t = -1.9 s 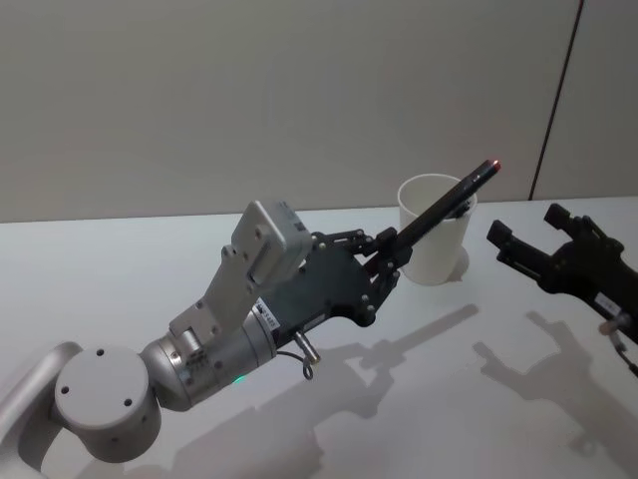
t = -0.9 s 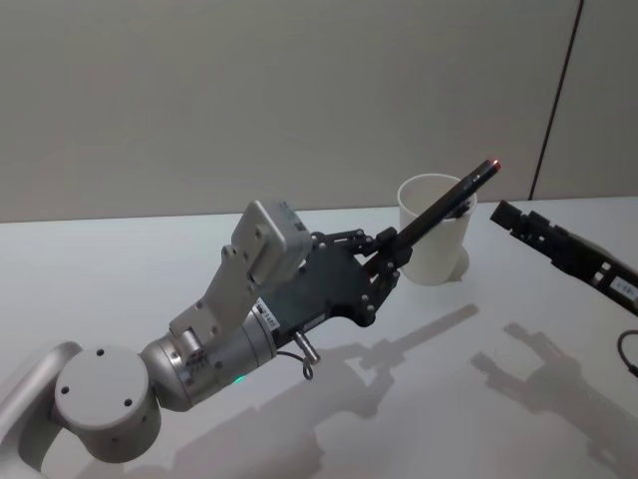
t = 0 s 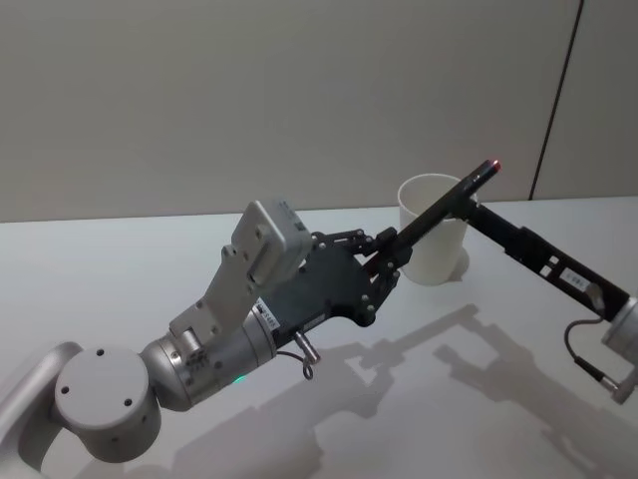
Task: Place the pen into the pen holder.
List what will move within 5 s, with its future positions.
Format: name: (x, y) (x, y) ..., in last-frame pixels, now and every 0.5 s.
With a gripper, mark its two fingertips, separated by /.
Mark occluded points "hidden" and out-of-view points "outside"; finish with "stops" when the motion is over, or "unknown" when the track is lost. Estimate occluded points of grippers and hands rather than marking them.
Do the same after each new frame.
black pen with red ends: (432, 217) (432, 217) (432, 217) (432, 217) (432, 217) (432, 217) (432, 217) (432, 217) (432, 217) (436, 213) (446, 201)
robot's left gripper: (393, 239)/(404, 251) (393, 239)/(404, 251) (393, 239)/(404, 251) (393, 239)/(404, 251) (393, 239)/(404, 251) (393, 239)/(404, 251) (393, 239)/(404, 251) (393, 239)/(404, 251) (393, 239)/(404, 251) (386, 226)/(417, 262) (375, 215)/(427, 275)
robot's right gripper: (455, 200)/(478, 214) (438, 194)/(459, 210) (432, 188)/(453, 205) (433, 184)/(455, 202) (434, 185)/(454, 204) (430, 180)/(450, 199) (429, 177)/(447, 195) (434, 182)/(442, 190) stops

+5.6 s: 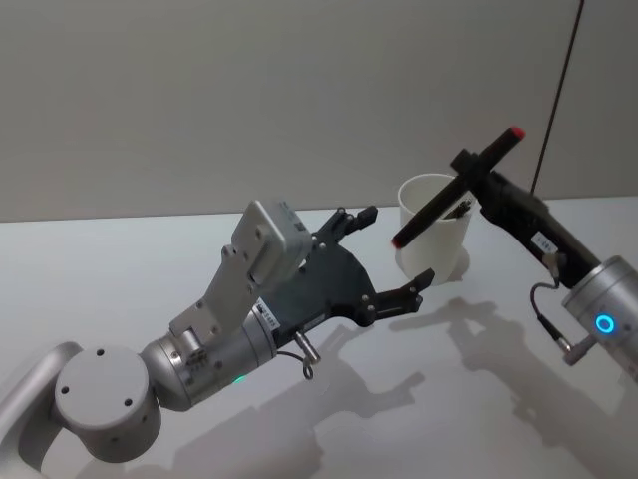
black pen with red ends: (458, 188) (475, 166) (492, 144) (496, 138) (480, 155) (465, 172) (460, 190) (455, 208) (451, 223) stops
robot's left gripper: (375, 215)/(427, 275) (375, 215)/(427, 275) (375, 215)/(427, 275) (375, 215)/(427, 275) (375, 215)/(427, 275) (375, 215)/(427, 275) (375, 215)/(427, 275) (375, 215)/(427, 275) (375, 215)/(427, 275) (375, 215)/(427, 275) (364, 208)/(417, 264)
robot's right gripper: (460, 156)/(468, 159) (485, 131)/(496, 131) (494, 116)/(508, 112) (487, 108)/(502, 102) (464, 123)/(478, 118) (457, 139)/(471, 134) (440, 149)/(482, 134) (430, 155)/(495, 132) (441, 142)/(506, 122) (469, 138)/(535, 120) (481, 154)/(547, 136)

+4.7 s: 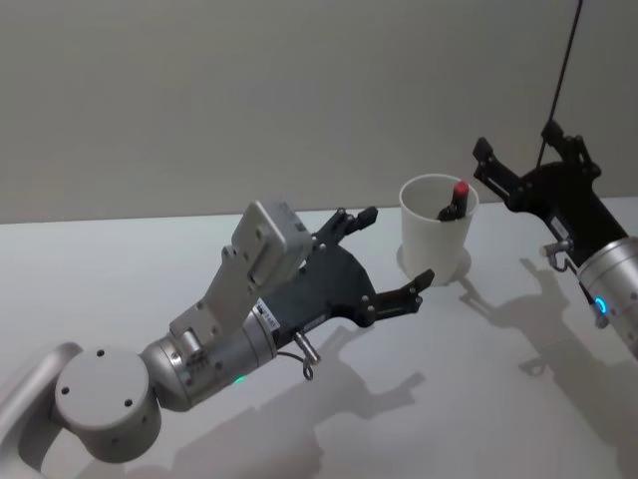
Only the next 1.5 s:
robot's left gripper: (375, 215)/(426, 275) (347, 198)/(402, 250) (301, 179)/(362, 219) (266, 169)/(330, 202)
robot's right gripper: (480, 142)/(546, 124) (483, 174)/(550, 155) (491, 220)/(558, 198) (491, 221)/(559, 200)

